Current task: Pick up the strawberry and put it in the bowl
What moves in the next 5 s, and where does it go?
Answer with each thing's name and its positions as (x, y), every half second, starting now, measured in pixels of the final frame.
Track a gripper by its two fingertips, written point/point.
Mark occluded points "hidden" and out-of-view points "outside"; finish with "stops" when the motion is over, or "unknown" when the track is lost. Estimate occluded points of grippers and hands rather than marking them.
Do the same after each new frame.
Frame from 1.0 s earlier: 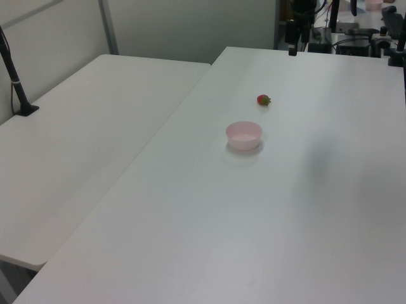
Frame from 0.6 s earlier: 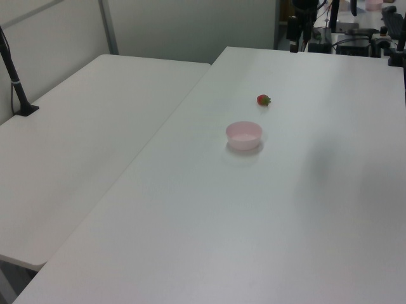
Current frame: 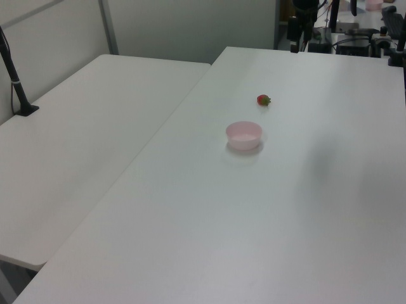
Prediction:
red strawberry: (263, 100) (263, 100) (263, 100) (263, 100) (263, 100) (263, 100) (264, 99) (257, 94) (247, 104) (246, 127) (246, 135)
gripper: (307, 40)/(295, 52) (295, 54)/(283, 66) (288, 68)/(271, 77) (279, 80)/(258, 85) (277, 87)/(257, 91) (276, 95)/(257, 100) (269, 99)/(259, 102) (260, 93)/(251, 97) (249, 105)/(242, 111) (249, 125)/(242, 132) (253, 115)/(240, 128)

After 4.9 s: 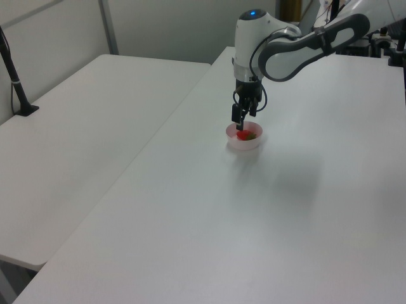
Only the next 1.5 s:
gripper: (252, 117)/(240, 130) (267, 88)/(253, 102) (288, 60)/(275, 74) unknown

